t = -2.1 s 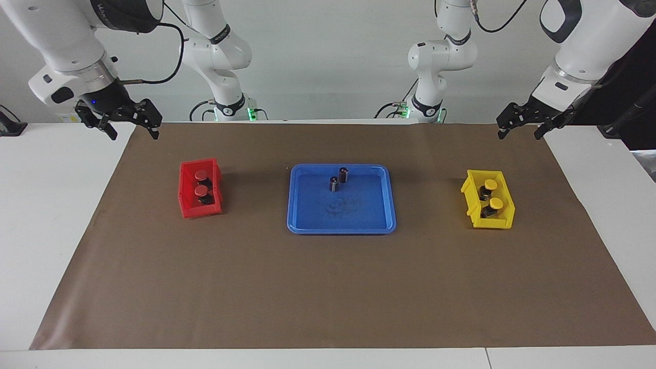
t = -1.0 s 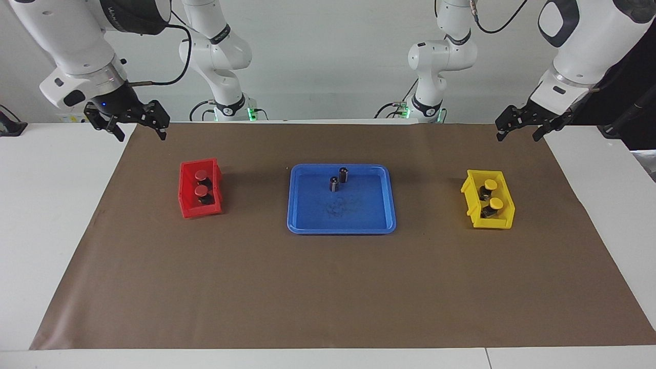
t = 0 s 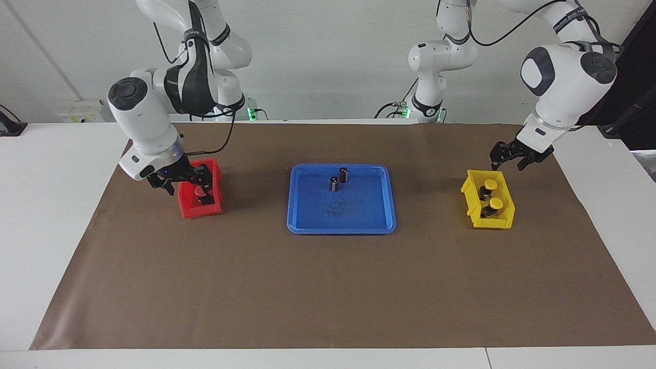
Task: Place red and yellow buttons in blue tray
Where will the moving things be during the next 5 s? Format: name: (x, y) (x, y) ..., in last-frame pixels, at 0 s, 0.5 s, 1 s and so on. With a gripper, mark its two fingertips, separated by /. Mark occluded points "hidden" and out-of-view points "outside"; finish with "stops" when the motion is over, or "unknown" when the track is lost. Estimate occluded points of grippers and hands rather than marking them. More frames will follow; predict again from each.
red push button: (204, 195) (204, 195) (204, 195) (204, 195) (203, 194) (202, 194) (205, 183) (279, 188) (326, 202) (333, 206) (331, 205)
yellow push button: (487, 189) (487, 189) (487, 189) (487, 189) (487, 189) (487, 189) (487, 189) (488, 188) (495, 166) (464, 169) (420, 180)
robot's left gripper: (495, 169)/(519, 169) (489, 181)/(510, 180) (485, 185)/(505, 185) (489, 185)/(508, 185) (485, 187)/(504, 187) (481, 187)/(500, 188) (483, 188)/(496, 188) (484, 187)/(496, 187) (497, 163)/(509, 163) (465, 161)/(478, 160) (419, 177)/(431, 175)
robot's right gripper: (175, 194)/(205, 192) (185, 197)/(208, 195) (188, 196)/(210, 194) (190, 196)/(210, 194) (191, 195)/(208, 194) (194, 195)/(207, 194) (188, 180)/(203, 179) (274, 187)/(289, 187) (329, 205)/(342, 204) (325, 207)/(338, 207) (314, 205)/(342, 204)

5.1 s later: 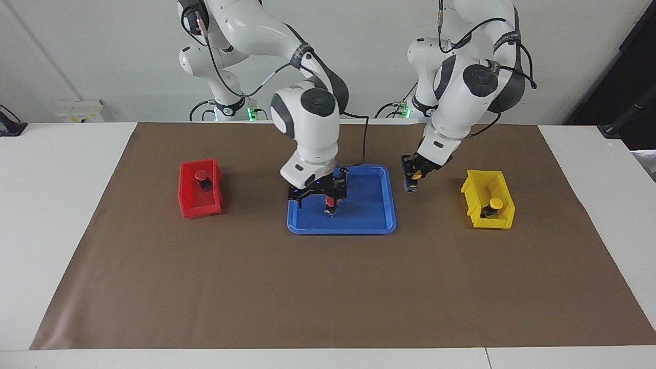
red push button: (203, 179) (203, 179) (203, 179) (203, 179) (203, 179) (203, 179) (203, 179) (203, 179) (202, 178) (206, 175) (269, 191)
yellow push button: (412, 181) (375, 189) (357, 198) (353, 201) stops
robot's left gripper: (410, 179)/(423, 177) (365, 188)/(376, 186) (349, 199)/(361, 196) (347, 202)/(358, 199) (347, 203)/(359, 200) (342, 203)/(366, 196) (361, 193)/(387, 187) (433, 168)/(463, 166) (495, 125)/(529, 126) (508, 130)/(541, 130) (504, 164)/(535, 163)
robot's right gripper: (300, 207)/(331, 206) (209, 197)/(242, 199) (184, 186)/(209, 184) (194, 183)/(214, 181) (194, 183)/(213, 180) (192, 183)/(211, 179) (189, 181)/(207, 177) (191, 178)/(209, 174) (195, 178)/(207, 176) (198, 172)/(212, 169) (292, 191)/(306, 190)

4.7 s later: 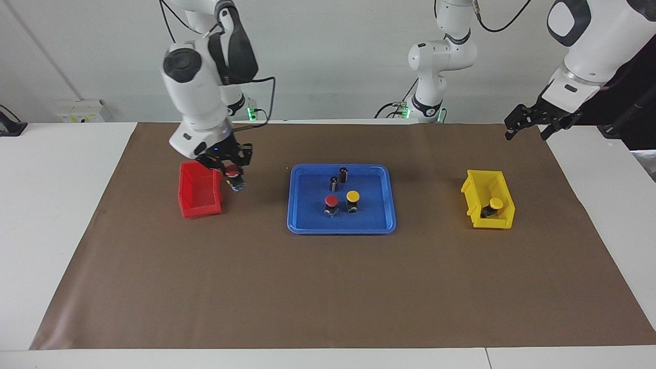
red push button: (234, 179) (287, 197) (304, 203) stops
yellow push button: (492, 207) (492, 207) (492, 207) (492, 207) (492, 207) (492, 207) (492, 207) (493, 199) (476, 187) (411, 190) (378, 199)
robot's left gripper: (511, 138)/(543, 138) (499, 178)/(526, 176) (487, 196)/(508, 194) (486, 203)/(506, 201) (488, 205)/(507, 202) (489, 206)/(507, 204) (489, 209)/(504, 207) (490, 208)/(502, 206) (492, 181)/(505, 178) (398, 191)/(410, 187) (373, 203)/(384, 198)
robot's right gripper: (235, 175)/(249, 174) (292, 197)/(305, 197) (299, 200)/(312, 199) (297, 203)/(314, 202) (247, 194)/(281, 196) (170, 155)/(209, 160) (107, 133)/(146, 136) (113, 134)/(151, 136) (120, 135)/(158, 136) stops

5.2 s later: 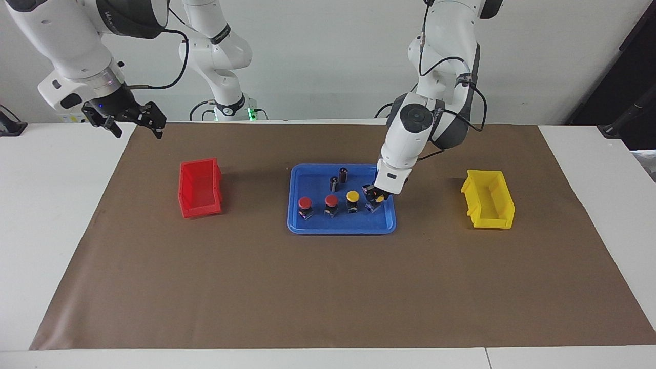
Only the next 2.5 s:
robot's left gripper: (372, 204)/(383, 200) (371, 205)/(382, 201) (369, 206)/(384, 201) (369, 204)/(391, 197) (398, 187)/(427, 184) (472, 167)/(503, 166)

